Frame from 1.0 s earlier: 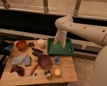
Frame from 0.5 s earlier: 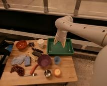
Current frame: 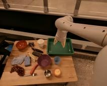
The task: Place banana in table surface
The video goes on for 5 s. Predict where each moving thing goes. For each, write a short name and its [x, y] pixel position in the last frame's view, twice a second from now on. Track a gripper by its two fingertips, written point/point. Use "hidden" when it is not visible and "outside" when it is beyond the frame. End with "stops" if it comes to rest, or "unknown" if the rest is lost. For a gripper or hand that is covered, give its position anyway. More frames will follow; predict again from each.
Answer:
robot's right gripper: [55, 44]/[65, 47] [55, 44]/[65, 47] [55, 44]/[65, 47] [54, 44]/[64, 46] [40, 43]/[51, 45] [35, 44]/[45, 45] [30, 47]/[40, 47] [24, 52]/[34, 52] [23, 54]/[33, 54] [24, 54]/[34, 54] [26, 55]/[36, 55]

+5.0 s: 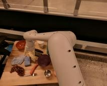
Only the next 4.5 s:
yellow banana: [33, 57] [33, 57] [33, 57] [33, 57] [32, 57] [31, 54] [29, 50] [30, 53] [32, 56] [32, 57]
robot's right gripper: [26, 55]/[36, 55] [28, 56]/[37, 56] [30, 56]/[38, 57] [30, 57]/[37, 58] [33, 58]/[34, 58] [32, 54]/[33, 54] [30, 50]/[30, 50] [31, 53]/[32, 53] [30, 56]/[36, 56] [28, 57]/[38, 58]

